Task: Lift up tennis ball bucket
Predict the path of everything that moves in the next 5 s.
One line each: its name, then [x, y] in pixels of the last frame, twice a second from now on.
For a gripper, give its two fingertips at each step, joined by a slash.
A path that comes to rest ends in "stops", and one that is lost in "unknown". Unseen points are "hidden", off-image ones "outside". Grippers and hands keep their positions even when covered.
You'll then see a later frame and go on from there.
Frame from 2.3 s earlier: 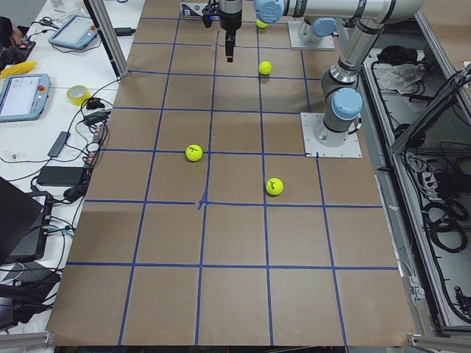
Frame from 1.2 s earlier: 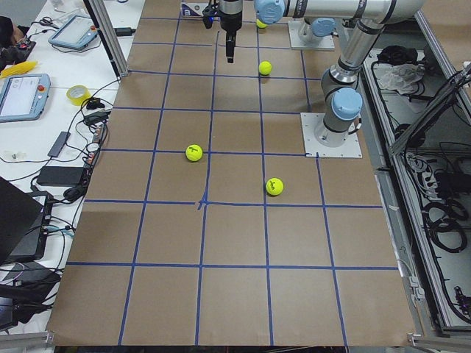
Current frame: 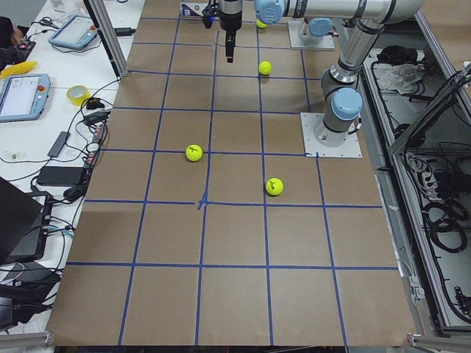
white and blue tennis ball can: [198, 10] [198, 10] [198, 10] [198, 10] [198, 10] [198, 9] [198, 8] [197, 7] [198, 12] [199, 20] [202, 41]
robot's left gripper: [231, 63]/[232, 48] [231, 63]/[232, 48] [230, 63]/[232, 49] [231, 63]/[232, 48] [231, 63]/[232, 49] [231, 63]/[232, 49] [231, 64]/[232, 49] [231, 65]/[232, 50] [231, 65]/[232, 50] [229, 70]/[230, 55] [225, 96]/[226, 79]
robot's right gripper: outside outside outside [182, 2]/outside [181, 9]/[183, 2] [183, 14]/[184, 6] [184, 15]/[185, 7] [183, 10]/[184, 4] [181, 10]/[180, 3] [186, 30]/[180, 24] [197, 50]/[188, 44]

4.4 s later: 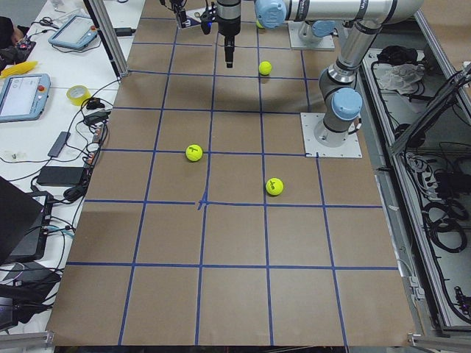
white and blue tennis ball can: [198, 16] [201, 38] [205, 58] [205, 68] [207, 74] [209, 78] [210, 79] stops
robot's left gripper: [230, 68]/[231, 52] [225, 90]/[226, 73] [227, 112]/[226, 93] [228, 114]/[227, 96] [228, 115]/[227, 96] [228, 115]/[227, 96] [228, 116]/[227, 97] [228, 116]/[227, 97] [227, 116]/[227, 97] [223, 110]/[222, 90] [217, 99]/[217, 77]
robot's right gripper: [184, 26]/[179, 19] [196, 46]/[187, 41] [206, 63]/[192, 60] [217, 78]/[202, 78] [218, 86]/[204, 86] [219, 88]/[204, 89] [220, 90]/[206, 91] [221, 88]/[204, 88] [215, 64]/[197, 60] [215, 17]/[198, 8] outside

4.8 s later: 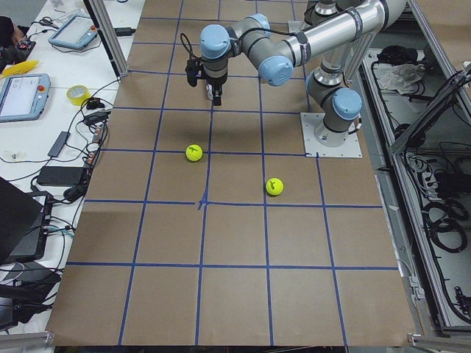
white and blue tennis ball can: [212, 81] [212, 81] [212, 81] [212, 81] [212, 81] [212, 81] [212, 81] [210, 78] [206, 72] [202, 71] [197, 71]
robot's left gripper: [218, 103]/[217, 81] [216, 93]/[216, 72] [220, 91]/[220, 71] [221, 89]/[221, 70] [219, 94]/[220, 75] [218, 94]/[219, 76] [218, 91]/[219, 73] [218, 88]/[219, 77] [211, 77]/[211, 75] [198, 57]/[198, 56] [188, 47]/[187, 46]

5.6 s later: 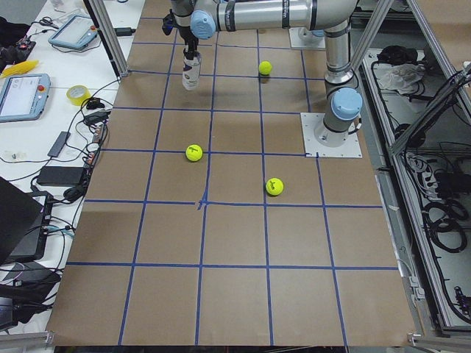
robot's left gripper: [195, 58]/[195, 57] [197, 67]/[198, 66] [195, 68]/[196, 67] [193, 68]/[194, 68] [194, 68]/[195, 68] [192, 68]/[198, 65] [189, 57]/[202, 51] [191, 38]/[202, 29] [196, 39]/[200, 26] [204, 60]/[204, 45] [216, 67]/[216, 52]

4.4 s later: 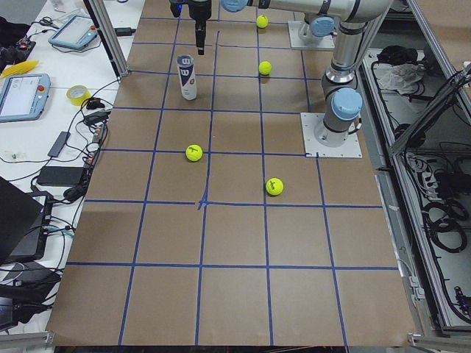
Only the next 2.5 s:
robot's left gripper: [202, 56]/[203, 42] [215, 66]/[214, 51] [219, 70]/[218, 53] [221, 69]/[219, 52] [224, 67]/[223, 51] [224, 65]/[224, 50]

